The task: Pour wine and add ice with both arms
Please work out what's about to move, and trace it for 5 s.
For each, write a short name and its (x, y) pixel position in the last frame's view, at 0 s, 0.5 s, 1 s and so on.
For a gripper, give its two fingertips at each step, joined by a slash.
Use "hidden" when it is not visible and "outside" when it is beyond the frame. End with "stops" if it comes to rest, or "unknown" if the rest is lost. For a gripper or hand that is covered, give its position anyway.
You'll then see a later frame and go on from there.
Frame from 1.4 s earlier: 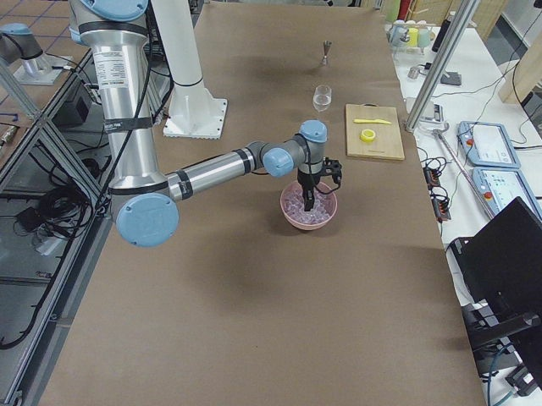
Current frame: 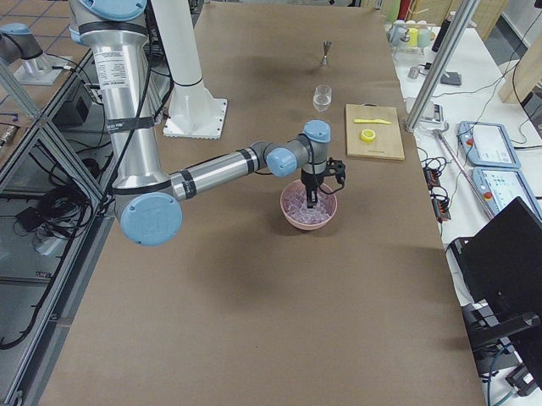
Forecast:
clear ice cube: (310, 209) (316, 195) (321, 180) (327, 166) (324, 137) (321, 109) (324, 97) (325, 90) (323, 91) (322, 98) (321, 104)
robot's left gripper: outside/(330, 5) outside/(331, 4) outside/(332, 2) outside outside outside stops
robot's right gripper: (309, 202)/(310, 209) (312, 199)/(313, 204) (321, 178)/(322, 183) (328, 158)/(329, 163) (330, 132)/(331, 137) (325, 102)/(325, 107) (331, 86)/(330, 91) (328, 83)/(328, 88) (326, 82)/(326, 87) (326, 79)/(326, 84) (328, 72)/(327, 88)

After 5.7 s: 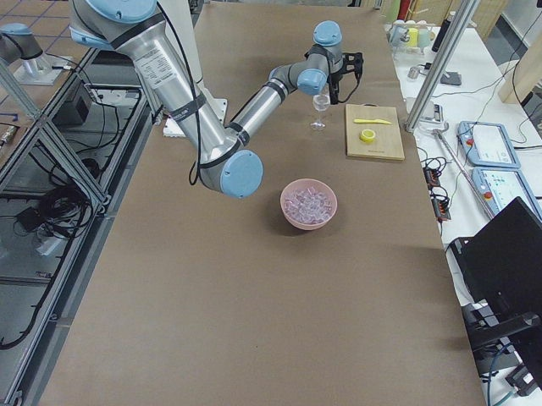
robot's right gripper: (335, 83)/(335, 103) (341, 106)/(345, 124) (343, 146)/(352, 165) (335, 185)/(344, 207) (325, 228)/(333, 254) (318, 248)/(321, 277) (319, 245)/(320, 275) (319, 247)/(319, 276) (320, 244)/(322, 274) (322, 237)/(324, 266) (319, 239)/(320, 269)

